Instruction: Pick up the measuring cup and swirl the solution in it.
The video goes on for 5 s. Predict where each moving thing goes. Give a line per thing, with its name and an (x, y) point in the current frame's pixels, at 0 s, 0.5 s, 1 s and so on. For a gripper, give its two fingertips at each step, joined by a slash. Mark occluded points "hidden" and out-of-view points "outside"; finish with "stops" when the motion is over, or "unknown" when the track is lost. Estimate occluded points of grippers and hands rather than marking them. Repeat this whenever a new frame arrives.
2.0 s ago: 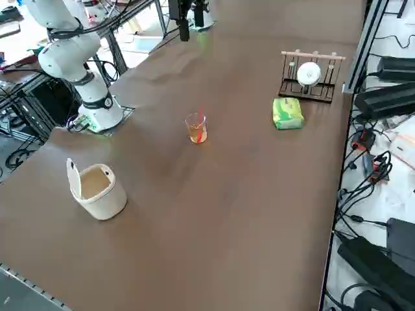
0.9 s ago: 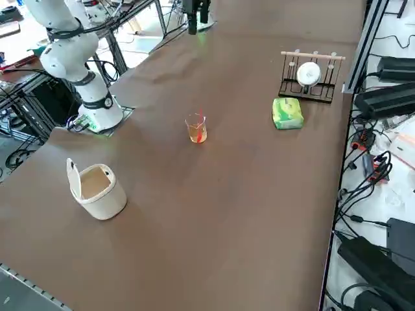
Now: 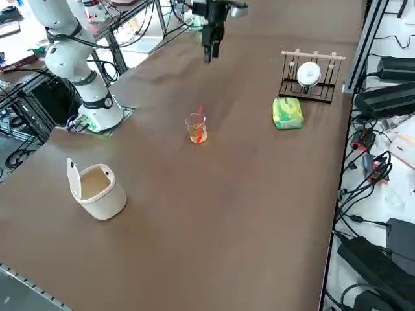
gripper: (207, 63)/(215, 58) (204, 89)/(213, 84) (200, 104)/(208, 99) (197, 112)/(205, 107) (196, 114)/(203, 110) (196, 115)/(202, 112) (197, 114)/(202, 112) (199, 114)/(201, 113) (202, 112)/(202, 112) (203, 109)/(203, 109) (200, 108)/(200, 108)

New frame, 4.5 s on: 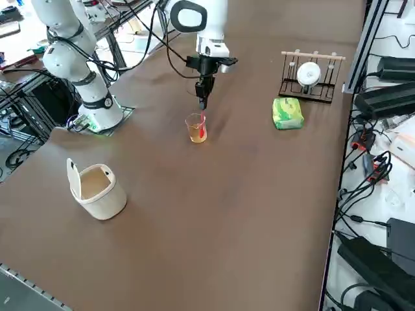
gripper: (203, 109)/(203, 109) (200, 108)/(200, 108) (196, 112)/(196, 112) (198, 115)/(198, 115) (203, 114)/(203, 114) (200, 110)/(200, 109) (195, 110)/(195, 110) (193, 118)/(193, 118) (202, 116)/(202, 116) (204, 111)/(204, 110) (197, 110)/(198, 109)

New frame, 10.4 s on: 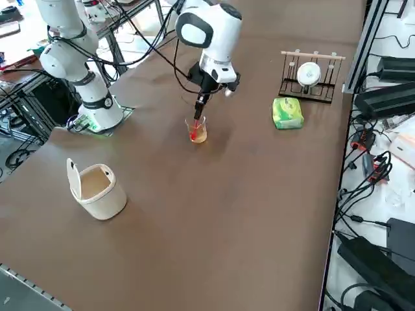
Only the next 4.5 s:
red plastic stirring spoon: (195, 124) (204, 121) (202, 122) (199, 122) stops
gripper: (197, 117)/(198, 117) (205, 114)/(205, 114) (200, 111)/(201, 111) (197, 114)/(197, 114) (200, 114)/(201, 113) (201, 112)/(204, 109) (204, 106)/(211, 98) (209, 89)/(216, 81) (211, 71)/(219, 60) (210, 50)/(220, 39)

